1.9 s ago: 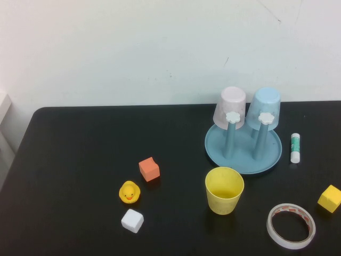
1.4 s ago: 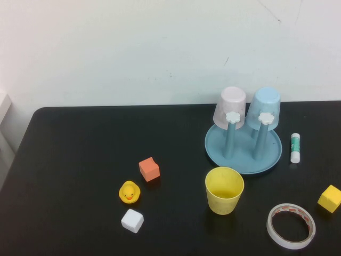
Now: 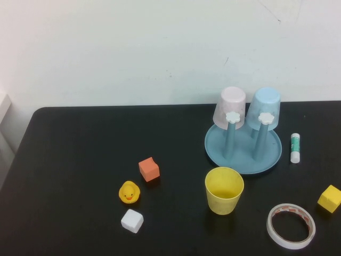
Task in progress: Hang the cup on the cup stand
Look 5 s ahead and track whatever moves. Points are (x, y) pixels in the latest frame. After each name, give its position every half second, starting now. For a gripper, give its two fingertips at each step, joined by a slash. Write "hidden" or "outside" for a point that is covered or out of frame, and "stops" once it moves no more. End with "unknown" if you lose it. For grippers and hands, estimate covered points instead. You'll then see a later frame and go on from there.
yellow plastic cup: (224, 190) (224, 190) (224, 190) (225, 190) (222, 191) (176, 102) (115, 103) (92, 116) (69, 130) (64, 130) (50, 133)
robot's left gripper: outside outside outside outside (34, 154)/(38, 152) (69, 163)/(55, 117) (88, 173)/(73, 124) (75, 147)/(57, 99) (67, 142)/(48, 95) (65, 140)/(47, 96) (50, 134)/(42, 95)
robot's right gripper: outside (339, 176)/(339, 176) (243, 174)/(250, 165) (225, 186)/(236, 175) (227, 179)/(228, 178) (186, 85)/(187, 84) (129, 80)/(130, 78) (95, 92)/(96, 91) (69, 103)/(70, 100) (67, 104)/(68, 101) (35, 141)/(46, 107)

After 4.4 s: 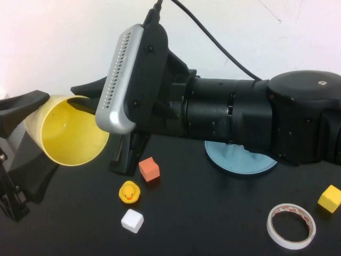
yellow plastic cup: (67, 130) (53, 132) (53, 125) (56, 116) (54, 117) (38, 139) (36, 133) (34, 98) (124, 46) (217, 81) (237, 95)
robot's left gripper: (65, 141)/(48, 96) (53, 136)/(44, 97) (41, 116)/(33, 76) (43, 117)/(35, 78) (46, 118)/(38, 78) (46, 118)/(37, 77) (40, 112)/(43, 80) (25, 51)/(49, 35) (140, 14)/(167, 26) (231, 55)/(254, 72) (253, 74)/(273, 89)
robot's right gripper: (67, 104)/(68, 101) (39, 137)/(48, 107) (51, 122)/(64, 94) (62, 116)/(70, 100) (76, 101)/(77, 98) (57, 114)/(57, 112) (58, 121)/(71, 98) (140, 180)/(152, 156) outside outside outside

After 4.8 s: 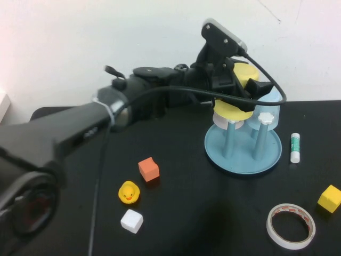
yellow plastic cup: (238, 92) (236, 100) (233, 115) (230, 133) stops
robot's left gripper: (252, 70)/(273, 86) (248, 82)/(267, 96) (246, 85)/(268, 97) (245, 62)/(258, 78) outside outside outside outside outside outside outside

